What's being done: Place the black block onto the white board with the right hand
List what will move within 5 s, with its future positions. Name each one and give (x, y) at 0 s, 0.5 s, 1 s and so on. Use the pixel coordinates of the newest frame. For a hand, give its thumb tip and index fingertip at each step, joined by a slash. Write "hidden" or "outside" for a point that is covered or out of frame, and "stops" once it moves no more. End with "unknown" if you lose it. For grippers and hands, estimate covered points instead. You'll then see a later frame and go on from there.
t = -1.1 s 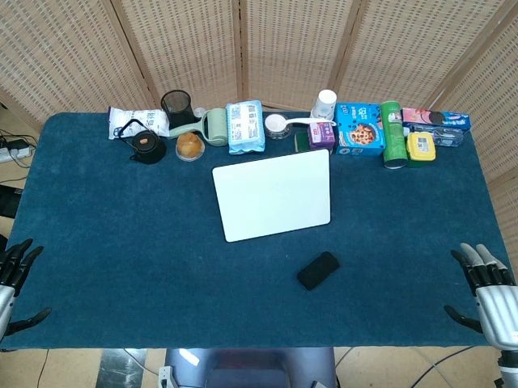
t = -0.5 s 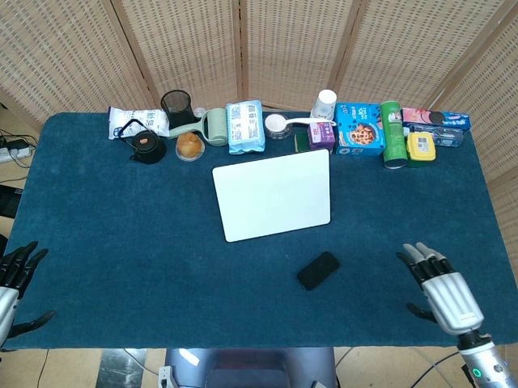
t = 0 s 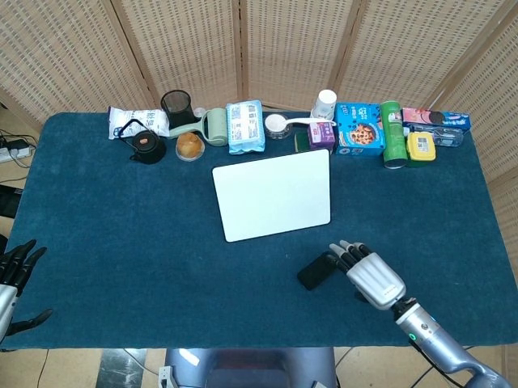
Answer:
black block: (318, 271) (318, 271) (319, 272) (322, 274) (321, 259) (310, 221) (288, 197) (295, 193) (290, 195) (287, 196) hidden
left robot hand: (53, 310)/(46, 247) (49, 308)/(41, 245) (47, 308)/(40, 244) (47, 308)/(38, 244) (48, 308)/(40, 244) (50, 309)/(44, 245) (48, 308)/(42, 244) (47, 307)/(40, 243) (45, 307)/(38, 242) stops
right robot hand: (355, 294)/(327, 255) (332, 285)/(311, 259) (323, 281)/(304, 260) (323, 282)/(304, 261) (324, 271)/(304, 247) (314, 238)/(298, 209) (291, 211)/(275, 184) (293, 207)/(281, 179) (289, 209)/(277, 181) (286, 210)/(274, 182) (284, 213)/(268, 167)

